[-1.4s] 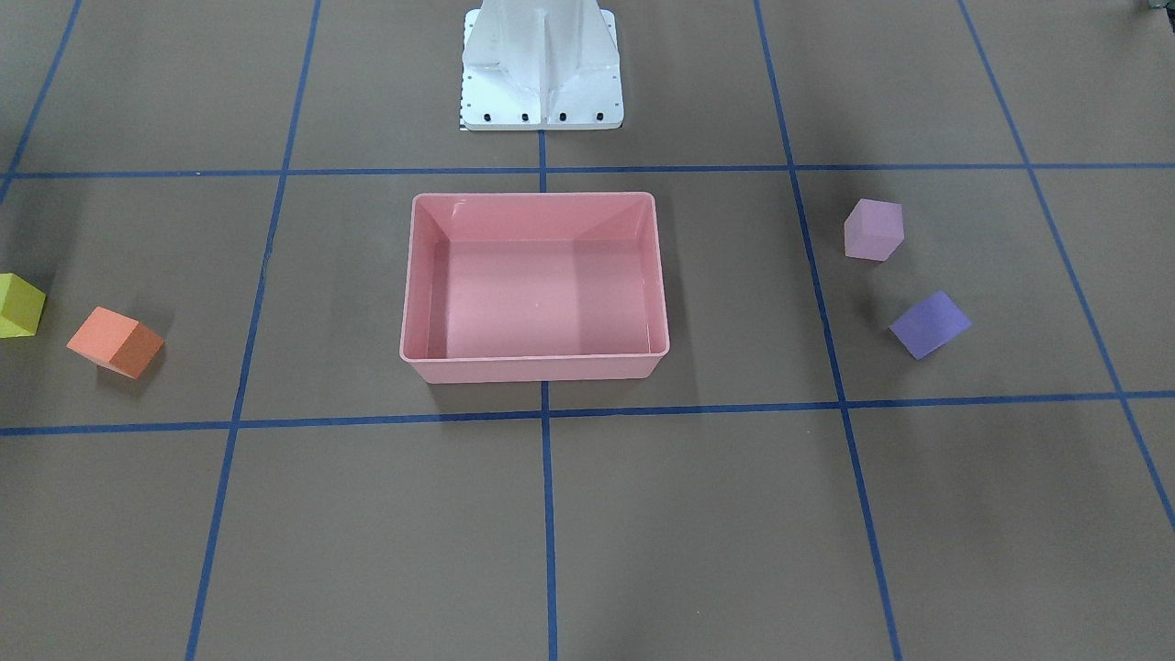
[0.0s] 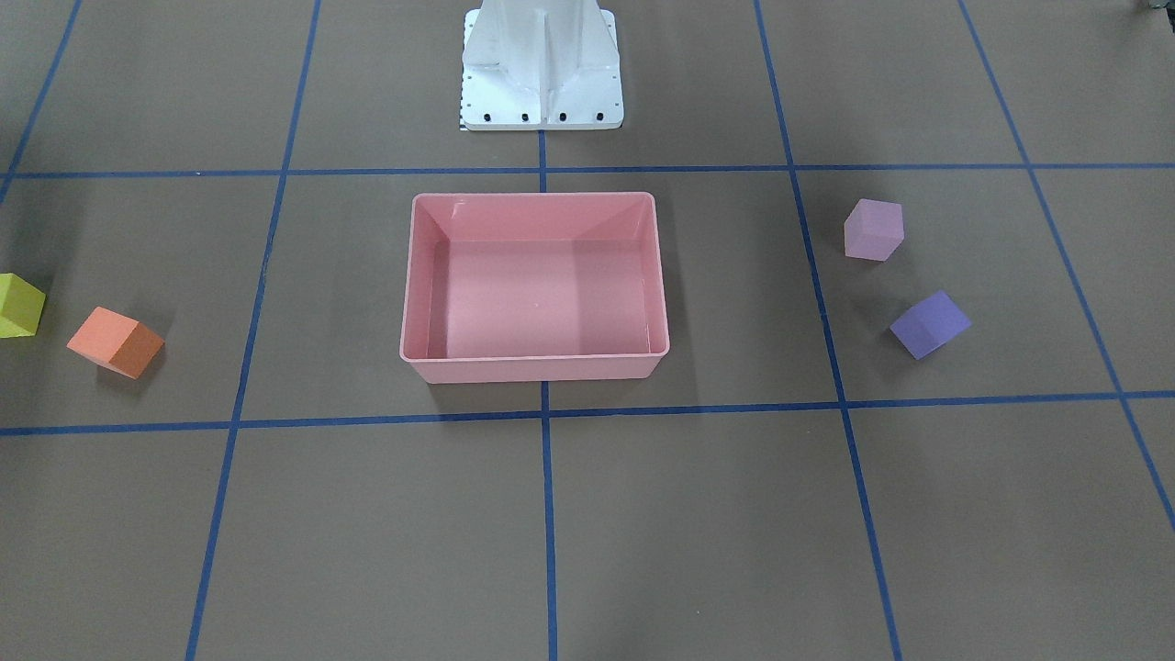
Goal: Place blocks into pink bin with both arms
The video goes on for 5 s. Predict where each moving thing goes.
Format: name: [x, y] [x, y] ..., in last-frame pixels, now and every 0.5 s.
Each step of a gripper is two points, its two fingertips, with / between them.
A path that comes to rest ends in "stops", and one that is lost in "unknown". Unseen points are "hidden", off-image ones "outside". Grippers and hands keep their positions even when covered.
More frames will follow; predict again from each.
light pink block: [874, 229] [874, 229] [874, 229] [874, 229] [874, 229] [875, 223] [877, 208] [865, 192] [784, 167] [696, 137] [611, 117]
robot's left gripper: outside [1173, 250]/[1105, 235] [1023, 235]/[963, 227] [937, 236]/[880, 232] [916, 234]/[859, 229] [905, 234]/[849, 229] [891, 234]/[853, 230] [896, 198]/[862, 193] [826, 187]/[787, 183] [711, 138]/[665, 137] [627, 121]/[580, 122]
robot's right gripper: outside outside outside outside outside outside outside outside outside outside [96, 331]/[35, 327]

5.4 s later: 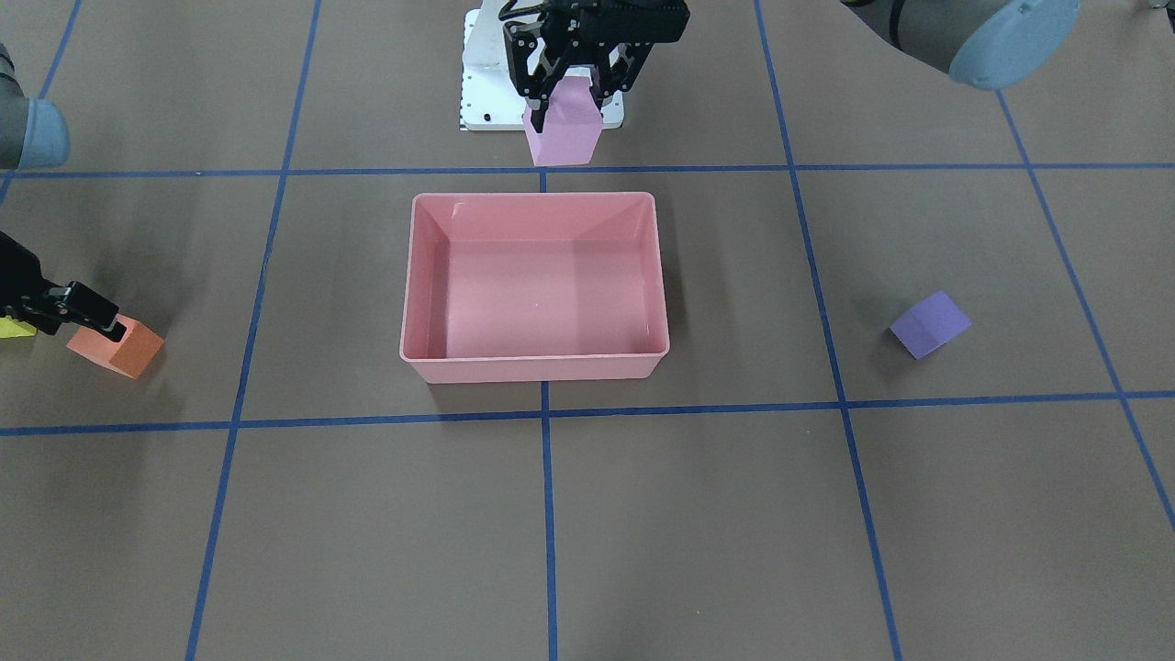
light pink block: [564, 125] [555, 129] [547, 133] [544, 188] [541, 244] [540, 259] stops
orange block: [116, 342] [115, 342] [114, 343] [101, 345] [88, 347] [124, 336] [177, 321] [244, 304] [374, 279] [451, 265] [468, 261]
robot's left gripper: [586, 130]/[540, 133] [578, 135]/[532, 138] [567, 138]/[522, 141] [536, 159]/[493, 163] [545, 153]/[473, 158] [564, 158]/[486, 160] [746, 202]/[662, 205] [872, 243]/[791, 241] [978, 256]/[897, 259] [1047, 257]/[969, 271] [1040, 280]/[973, 301]
robot's right gripper: [126, 337]/[67, 331] [150, 337]/[91, 332] [152, 337]/[93, 331] [144, 343]/[90, 336] [129, 347]/[88, 342] [96, 339]/[60, 335] [136, 320]/[99, 321] [289, 301]/[237, 304] [434, 268]/[381, 277] [488, 252]/[438, 264] [499, 250]/[447, 263]

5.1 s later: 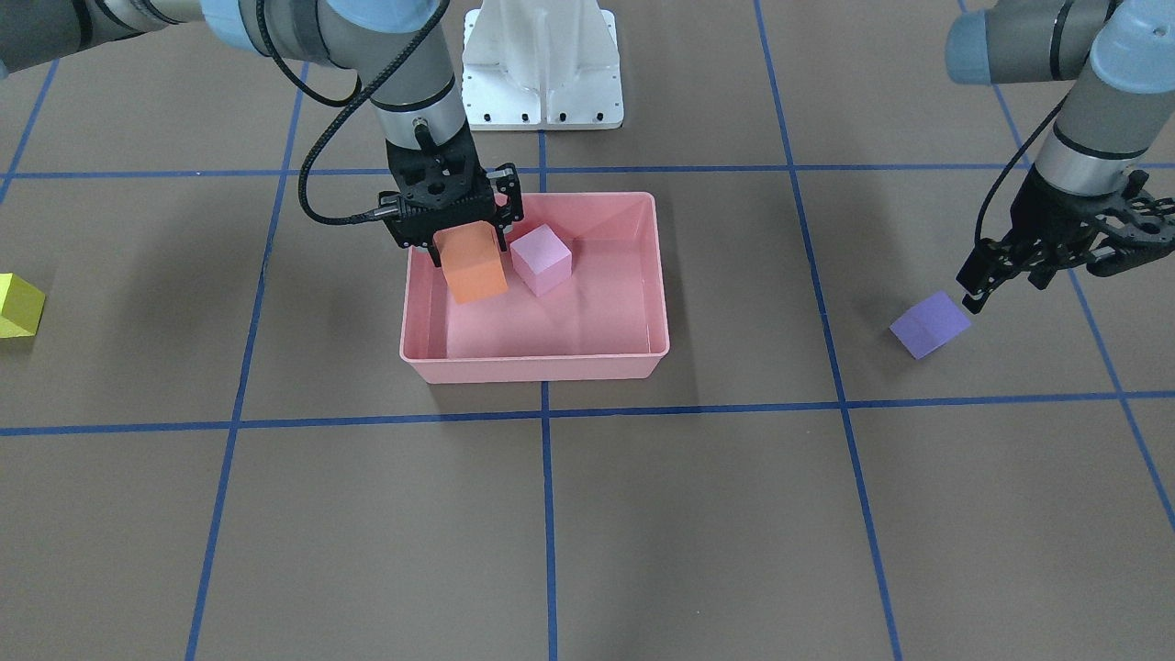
orange block: [472, 261] [500, 297] [520, 323] stops
purple block: [929, 325] [929, 325] [929, 324] [928, 322] [928, 319] [913, 307] [867, 290] [794, 285] [721, 280] [663, 271] [622, 259]
robot's left gripper: [1034, 288]/[971, 309] [988, 298]/[930, 320] [966, 294]/[910, 317] [957, 317]/[903, 338] [941, 328]/[906, 341] [945, 304]/[907, 318] [881, 291]/[841, 309] [769, 293]/[729, 313] [708, 280]/[668, 300] stops
robot's right gripper: [502, 248]/[445, 263] [510, 240]/[435, 260] [492, 248]/[414, 268] [447, 269]/[365, 287] [318, 288]/[229, 309] [107, 289]/[10, 315] outside outside outside [7, 297]/outside [33, 295]/outside

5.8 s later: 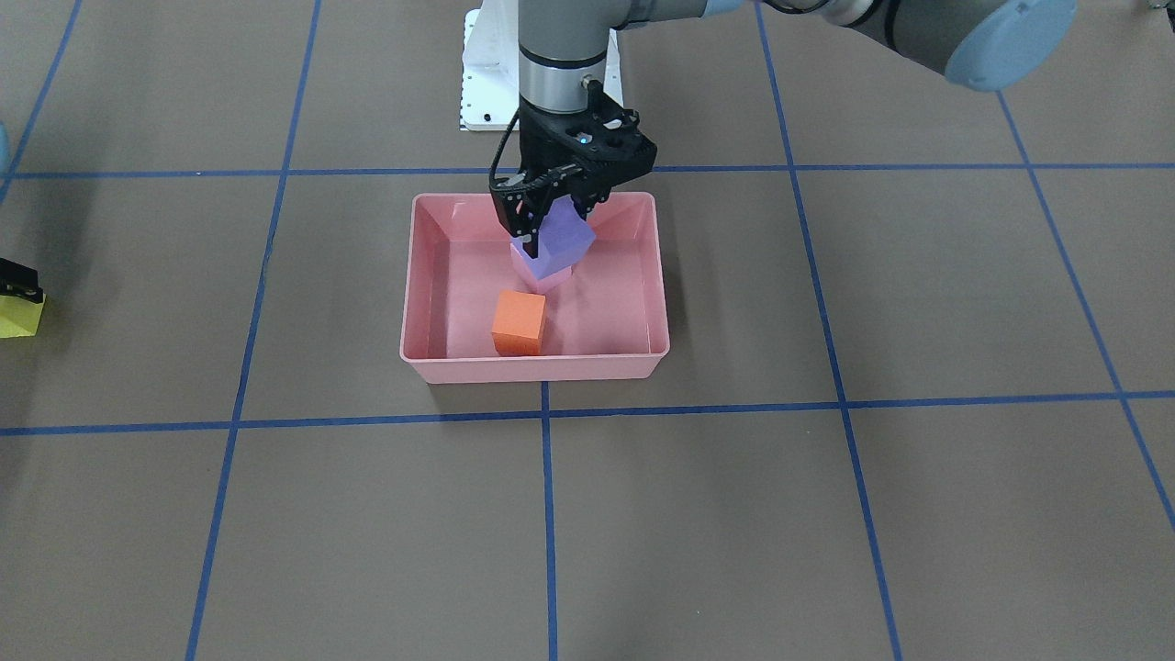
purple block: [553, 239] [489, 271] [464, 287] [466, 291] stops
yellow block: [17, 305] [13, 313] [50, 309] [119, 296] [187, 284] [322, 265] [495, 245] [564, 244] [577, 266] [590, 288] [591, 290]
robot's left gripper: [576, 240]/[535, 257] [526, 222]/[467, 240] [523, 214]/[455, 233] [597, 210]/[518, 224] [841, 268]/[752, 275] [1021, 309]/[930, 305] [1165, 316]/[1074, 307] outside/[1109, 318] outside/[1098, 314] outside/[1097, 314] outside/[1108, 309]
robot's right gripper: [48, 298]/outside [45, 307]/outside [22, 323]/outside outside [124, 299]/[70, 309] [381, 261]/[329, 268] [534, 234]/[487, 241] [601, 232]/[556, 241] [622, 221]/[564, 235] [609, 212]/[536, 225] [390, 279]/[305, 287]

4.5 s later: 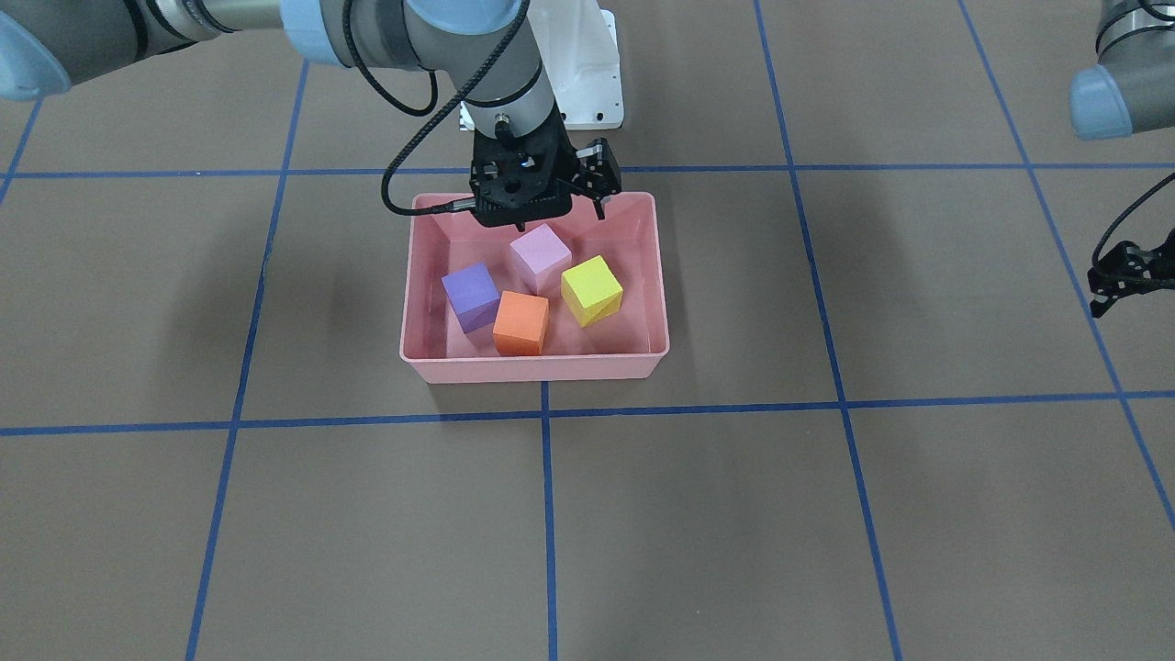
robot's left gripper: outside/[1098, 314] outside/[1112, 308] outside outside outside outside outside outside outside stops
robot's right gripper: [598, 216]/[523, 228] [360, 287]/[274, 295] [27, 315]/outside outside outside outside outside stops

